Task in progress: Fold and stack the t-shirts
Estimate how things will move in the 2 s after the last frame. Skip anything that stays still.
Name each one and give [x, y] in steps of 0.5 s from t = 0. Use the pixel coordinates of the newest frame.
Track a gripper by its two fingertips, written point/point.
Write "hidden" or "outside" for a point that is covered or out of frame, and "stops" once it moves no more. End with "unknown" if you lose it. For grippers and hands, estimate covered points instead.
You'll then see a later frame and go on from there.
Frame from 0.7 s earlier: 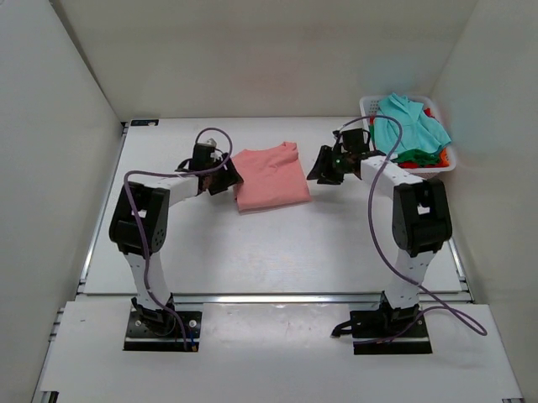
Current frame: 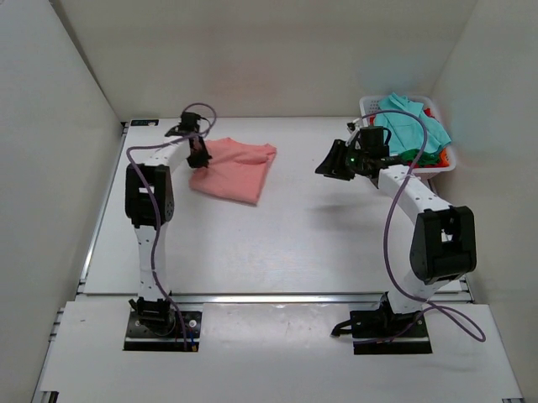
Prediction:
folded pink t-shirt: [234, 170] [188, 147] [164, 146] [157, 145] [158, 144]
robot's left gripper: [205, 166]/[205, 166] [158, 152]/[158, 152] [122, 152]/[122, 152] [122, 140]/[140, 130] [170, 167]/[193, 159]
robot's right gripper: [316, 171]/[324, 173] [313, 176]/[320, 179] [305, 183]/[312, 185] [300, 182]/[306, 183] [337, 211]/[345, 213]

